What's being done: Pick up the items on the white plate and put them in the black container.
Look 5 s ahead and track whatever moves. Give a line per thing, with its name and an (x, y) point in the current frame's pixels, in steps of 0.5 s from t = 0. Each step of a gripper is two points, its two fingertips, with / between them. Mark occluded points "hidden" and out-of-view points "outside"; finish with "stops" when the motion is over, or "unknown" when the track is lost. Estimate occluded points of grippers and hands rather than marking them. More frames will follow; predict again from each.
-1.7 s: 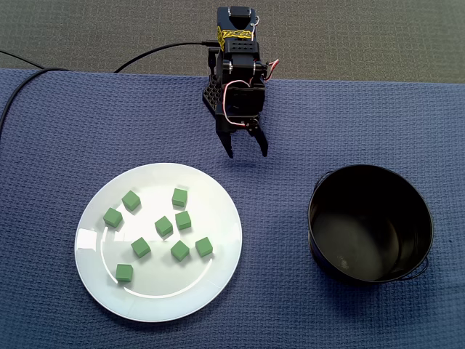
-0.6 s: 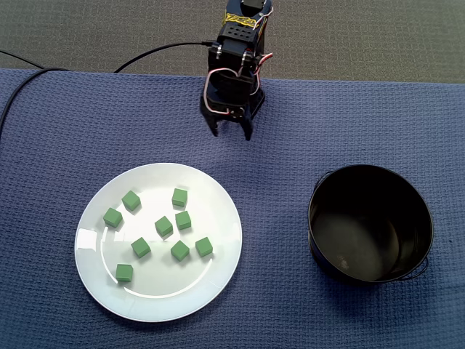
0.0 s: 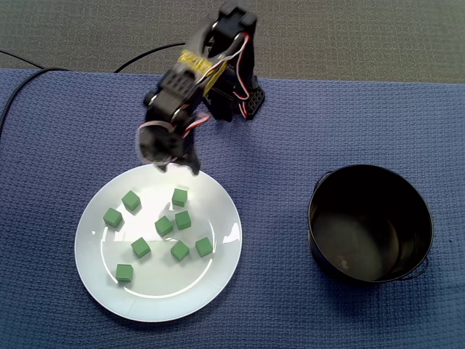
green cube: (179, 197) (179, 197) (179, 197) (179, 197) (192, 196) (258, 190) (324, 183) (348, 206) (349, 237) (352, 245) (352, 245)
gripper: (164, 174)/(181, 178) (153, 185)/(173, 192) (162, 195)/(183, 203) (168, 197)/(183, 203) (169, 199)/(173, 201) (174, 184)/(176, 186) (294, 154)/(296, 154) (339, 215)/(342, 216) (339, 211)/(366, 220) (188, 178)/(189, 202) (168, 190)/(166, 220)

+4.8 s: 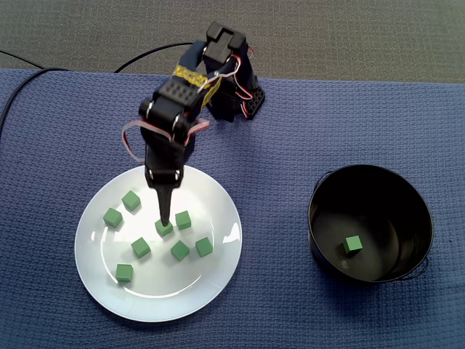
green cube: (352, 245) (352, 245) (352, 245) (352, 245) (352, 245) (352, 245) (352, 245) (353, 246) (357, 252) (360, 257) (360, 257)
green cube: (183, 220) (183, 220) (183, 220) hidden hidden hidden (227, 172) (348, 172) (340, 201) (333, 225) (333, 225)
gripper: (166, 183)/(159, 213) (170, 192)/(174, 222) (178, 202)/(184, 227) (185, 210)/(189, 224) (184, 211)/(186, 216) (183, 202)/(183, 204) (218, 158)/(219, 160) (348, 182)/(350, 183) (342, 212)/(349, 217) (296, 167)/(335, 186) (174, 199)/(182, 236)

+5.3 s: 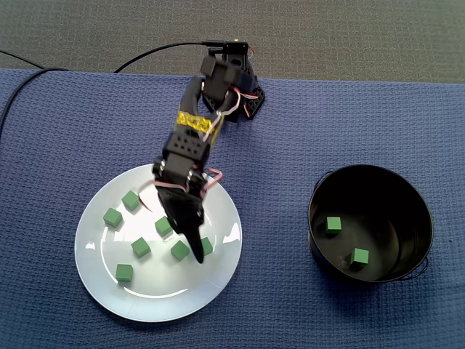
green cube: (204, 246) hidden hidden hidden (293, 124) (318, 159) (349, 202) (373, 236) stops
gripper: (178, 217)/(186, 254) (199, 229)/(212, 260) (197, 236)/(204, 253) (200, 238)/(201, 240) (238, 145)/(239, 146) (335, 171)/(338, 171) (339, 212)/(341, 213) (314, 186)/(347, 200) (164, 191)/(159, 217) (161, 187)/(163, 212) (144, 198)/(151, 218)

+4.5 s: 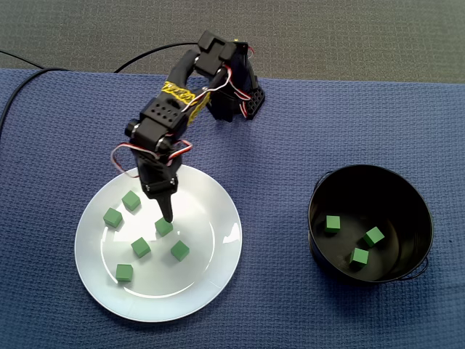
green cube: (163, 226) (163, 226) (163, 226) (162, 222) (156, 199) (263, 155) (352, 179) (362, 219) (360, 230) stops
gripper: (161, 187)/(163, 212) (144, 198)/(151, 218) (152, 215)/(161, 234) (156, 219)/(162, 233) (158, 215)/(159, 217) (227, 151)/(229, 151) (368, 178)/(371, 178) (350, 208)/(371, 218) (212, 189)/(233, 209) (154, 218)/(168, 242) (158, 231)/(172, 253)

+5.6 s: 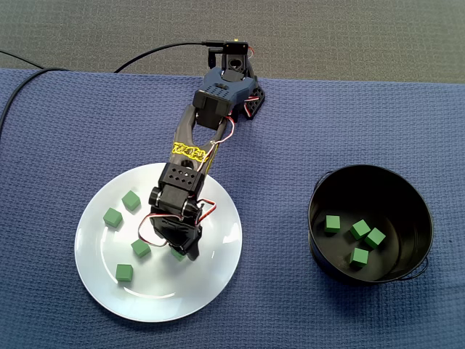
green cube: (180, 251) (178, 229) (278, 142) (340, 184) (349, 228) (348, 242) stops
green cube: (131, 201) (131, 201) (131, 201) (131, 201) (131, 201) (131, 201) (131, 201) (131, 201) (131, 201) (131, 201) (127, 185)
gripper: (173, 244)/(182, 255) (173, 241)/(174, 243) (252, 132)/(255, 132) (343, 182)/(345, 182) (340, 221)/(354, 226) (268, 154)/(310, 161) (135, 160)/(162, 185) (113, 174)/(132, 199) (115, 187)/(129, 206) (116, 196)/(126, 209) (120, 186)/(121, 188)

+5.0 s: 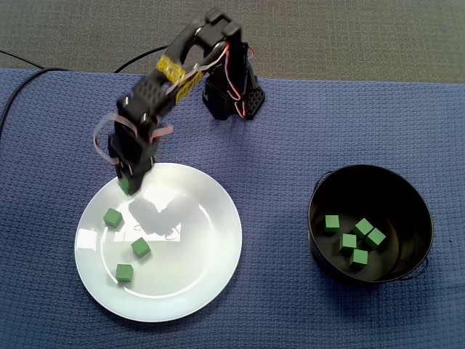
green cube: (127, 185) (275, 142) (364, 222) (362, 246) stops
green cube: (113, 217) (113, 217) (113, 217) (113, 217) (113, 217) (113, 217) (113, 217) (112, 217) (109, 214) (130, 188) (251, 145)
gripper: (120, 186)/(121, 188) (236, 135)/(238, 135) (358, 218)/(360, 219) (350, 213)/(386, 231) (193, 163)/(232, 179) (96, 198)/(125, 221) (100, 212)/(128, 233) (94, 216)/(115, 232) (97, 218)/(99, 220) (86, 186)/(87, 188) (287, 159)/(289, 159)

